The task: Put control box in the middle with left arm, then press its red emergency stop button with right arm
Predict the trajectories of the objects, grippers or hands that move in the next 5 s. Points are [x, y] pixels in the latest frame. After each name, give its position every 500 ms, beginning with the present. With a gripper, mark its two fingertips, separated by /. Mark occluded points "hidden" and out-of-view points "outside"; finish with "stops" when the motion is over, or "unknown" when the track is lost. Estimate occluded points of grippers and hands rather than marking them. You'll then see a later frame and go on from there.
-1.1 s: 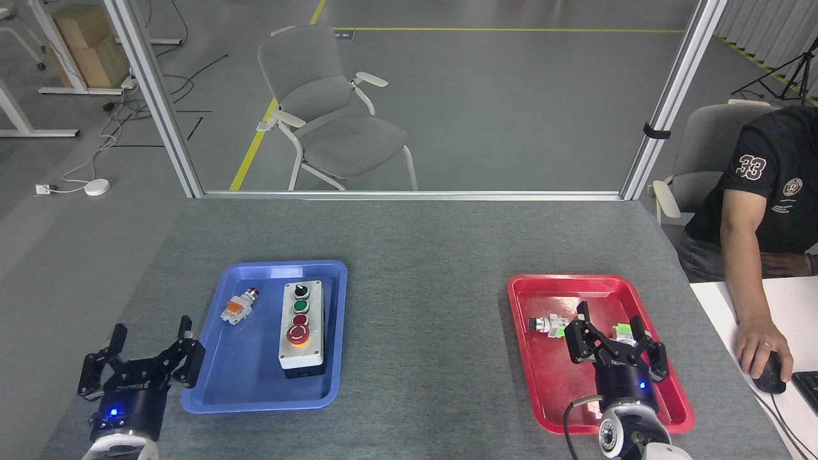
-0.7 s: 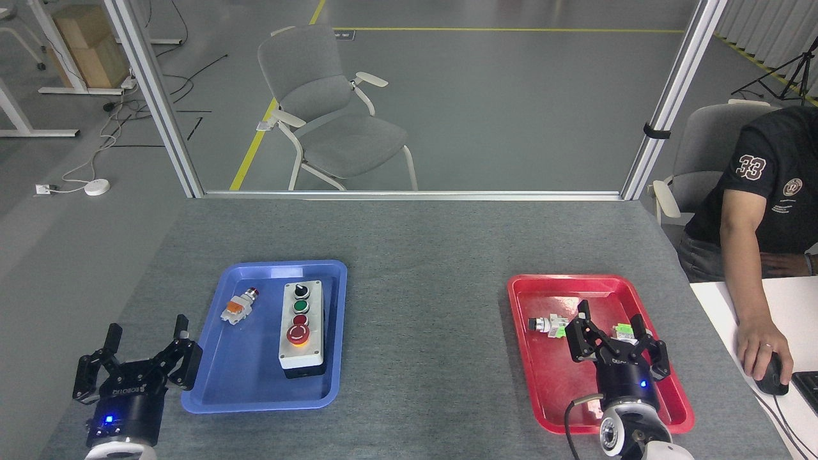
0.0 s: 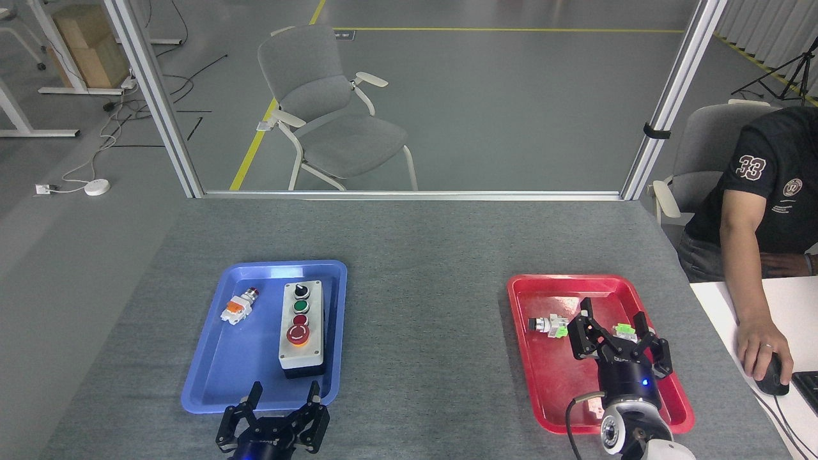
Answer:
grey control box with buttons: [302, 327] [302, 327] [304, 319] [305, 314] [304, 312] [305, 311] [306, 306] [329, 295] [395, 310] [447, 344] [445, 351]
robot's left gripper: [259, 383]/[311, 380] [281, 366]/[329, 363] [282, 356]/[329, 352] [276, 350]/[323, 346] [268, 336]/[315, 333] [274, 329]/[318, 326] [306, 323]/[306, 323] [295, 292]/[295, 292] [408, 332]/[408, 332] [433, 357]/[453, 367] [407, 352]/[451, 372]
robot's right gripper: [634, 311]/[586, 299] [633, 311]/[585, 299] [635, 310]/[586, 298] [635, 311]/[587, 299] [636, 310]/[588, 298] [636, 310]/[588, 298] [636, 310]/[588, 298] [636, 310]/[587, 298] [636, 309]/[587, 298] [646, 309]/[597, 297] [640, 303]/[608, 294]

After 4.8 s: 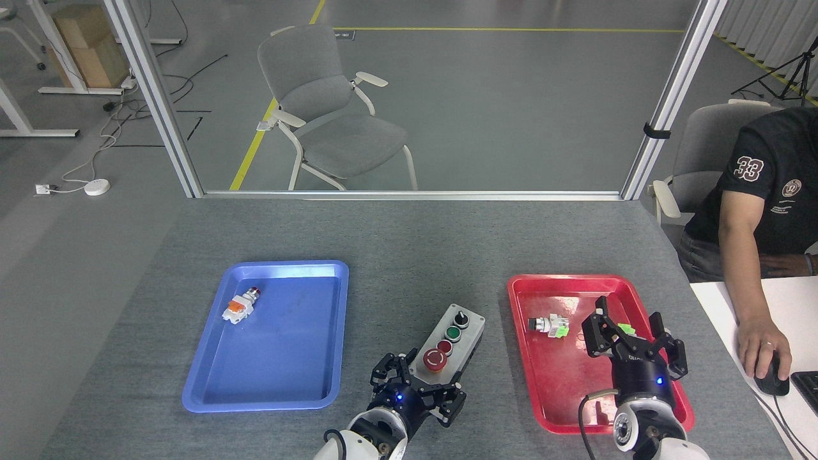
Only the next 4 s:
robot's left gripper: [414, 351]/[458, 371] [351, 380]/[397, 401] [195, 364]/[248, 367] [108, 328]/[160, 313] [140, 331]/[189, 318] [159, 343]/[207, 331] [185, 350]/[231, 338] stops
robot's right gripper: [651, 310]/[602, 297] [586, 277]/[586, 277] [463, 289]/[463, 289] [435, 323]/[435, 323] [410, 342]/[410, 342] [413, 352]/[413, 352] [465, 307]/[424, 319] [576, 283]/[535, 278] [653, 320]/[604, 311]

